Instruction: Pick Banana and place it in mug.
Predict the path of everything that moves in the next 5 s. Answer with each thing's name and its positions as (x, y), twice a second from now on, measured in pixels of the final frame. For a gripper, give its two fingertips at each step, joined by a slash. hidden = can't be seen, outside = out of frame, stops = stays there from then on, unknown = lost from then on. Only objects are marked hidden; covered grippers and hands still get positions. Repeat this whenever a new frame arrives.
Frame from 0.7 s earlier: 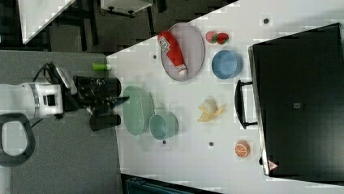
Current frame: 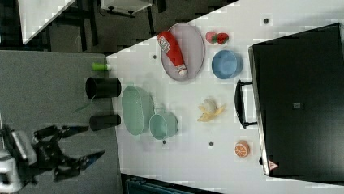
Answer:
peeled toy banana: (211, 110) (211, 110) (211, 110) (211, 109) (211, 110) (210, 111) (193, 113) (163, 117) (139, 122) (128, 131) (136, 132)
robot gripper: (89, 128)/(105, 152) (125, 122)/(141, 140) (161, 117)/(178, 128) (194, 112)/(210, 118) (201, 112)/(212, 117) (208, 113)/(215, 116) (195, 116)/(200, 118) (166, 121)/(171, 123) (143, 127)/(147, 128) (130, 135)/(134, 136) (129, 134)/(136, 138)

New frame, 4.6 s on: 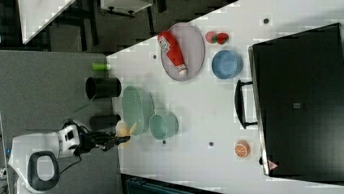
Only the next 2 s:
peeled toy banana: (125, 133) (140, 131) (154, 129) (162, 129) (162, 130)
robot gripper: (126, 137)/(131, 138) (131, 133)/(138, 138) (135, 130)/(145, 138) (132, 126)/(144, 136) (120, 124)/(133, 134)

